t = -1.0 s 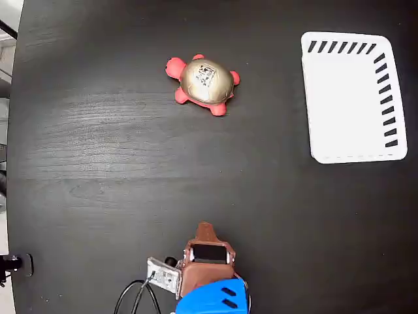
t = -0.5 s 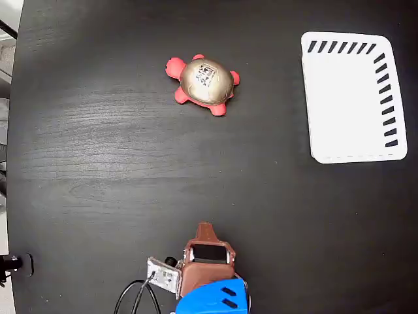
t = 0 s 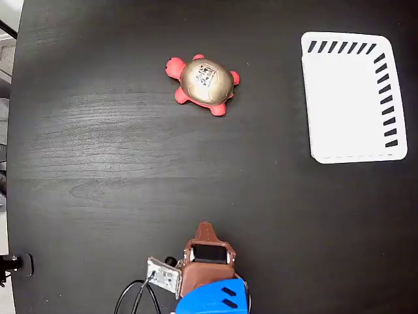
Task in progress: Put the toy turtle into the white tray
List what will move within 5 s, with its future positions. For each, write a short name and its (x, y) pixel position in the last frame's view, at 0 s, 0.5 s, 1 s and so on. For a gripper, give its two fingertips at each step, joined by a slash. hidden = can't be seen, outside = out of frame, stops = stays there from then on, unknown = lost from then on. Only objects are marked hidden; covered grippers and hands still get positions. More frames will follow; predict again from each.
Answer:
red toy turtle with gold shell: (205, 84) (205, 84) (205, 84) (205, 84) (205, 84) (205, 84) (205, 84) (204, 85) (212, 84) (224, 82) (236, 80)
brown robot gripper: (205, 222)/(205, 226) (211, 209)/(210, 215) (210, 161)/(209, 172) (211, 98)/(204, 124) (217, 69)/(201, 112) (219, 56)/(198, 107) (219, 53)/(197, 106) (214, 61)/(197, 107) (221, 65)/(204, 107) (236, 64)/(215, 107) (250, 64)/(227, 107)

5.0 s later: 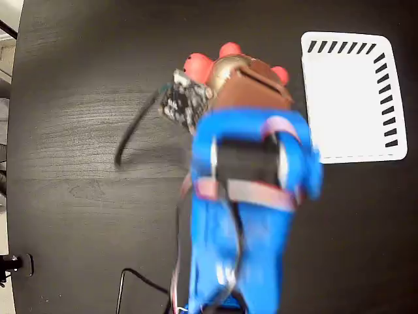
red toy turtle with gold shell: (236, 80) (330, 93) (378, 99) (359, 94) (353, 95) (349, 97) stops
brown robot gripper: (250, 64)/(227, 107) (346, 81)/(318, 120) (393, 89)/(367, 121) (377, 79)/(349, 113) (380, 75)/(344, 113) (356, 66)/(322, 109) (277, 66)/(261, 108) (196, 154)/(196, 170) (203, 213)/(204, 226) (208, 225)/(208, 229) (212, 224)/(212, 229)

